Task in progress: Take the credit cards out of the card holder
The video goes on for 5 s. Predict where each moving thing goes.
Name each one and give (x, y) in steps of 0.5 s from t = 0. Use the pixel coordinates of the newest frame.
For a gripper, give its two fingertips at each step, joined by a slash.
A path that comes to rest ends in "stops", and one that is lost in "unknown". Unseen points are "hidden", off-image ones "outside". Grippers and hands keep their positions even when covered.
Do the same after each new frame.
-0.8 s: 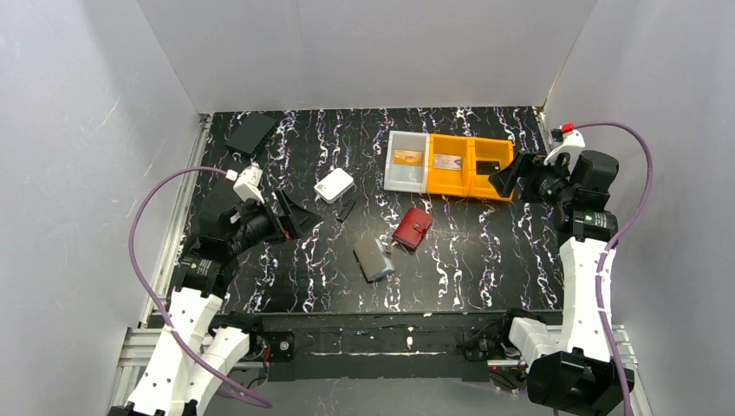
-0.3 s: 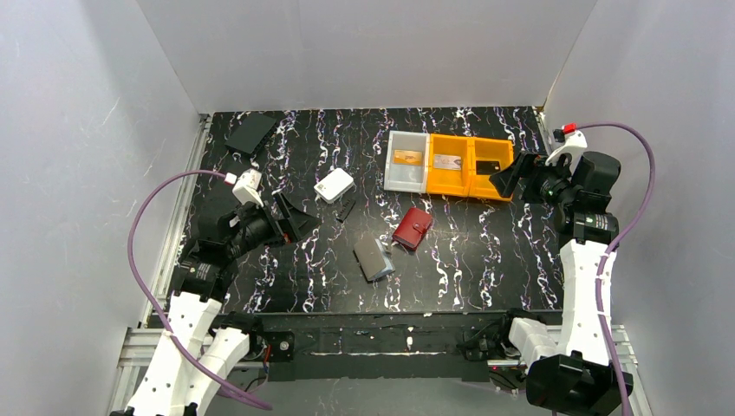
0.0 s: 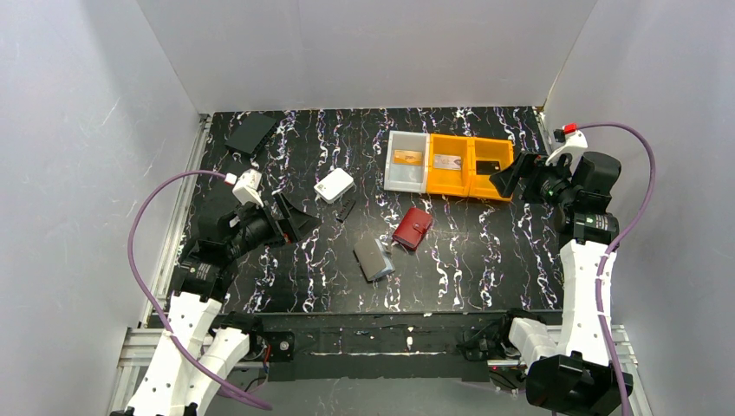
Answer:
left gripper: (320, 221)/(317, 223) (320, 221)/(317, 223) (320, 221)/(317, 223) (321, 221)/(317, 223) (325, 219)/(322, 222) (331, 221)/(327, 223) stops

